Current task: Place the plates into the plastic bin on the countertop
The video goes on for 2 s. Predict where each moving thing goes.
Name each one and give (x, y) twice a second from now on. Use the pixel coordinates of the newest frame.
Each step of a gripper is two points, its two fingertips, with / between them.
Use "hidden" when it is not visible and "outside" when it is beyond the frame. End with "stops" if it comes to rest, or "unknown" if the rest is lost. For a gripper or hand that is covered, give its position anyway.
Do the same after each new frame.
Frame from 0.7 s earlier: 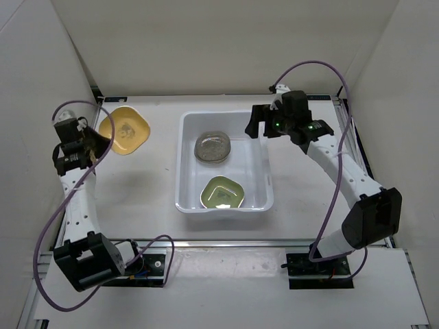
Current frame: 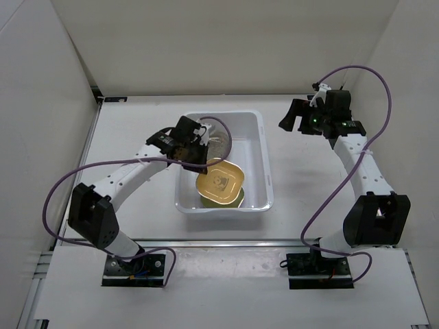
yellow square plate: (220, 181) (219, 190) stops
robot's left gripper: (206, 172)/(206, 172) (204, 185)/(204, 185) (200, 190)/(208, 190) (195, 178)/(217, 178) (161, 139)/(185, 134)
robot's right gripper: (280, 124)/(300, 126) (281, 128)/(301, 131) (284, 130)/(304, 134) (285, 130)/(305, 133) (295, 126)/(316, 132)

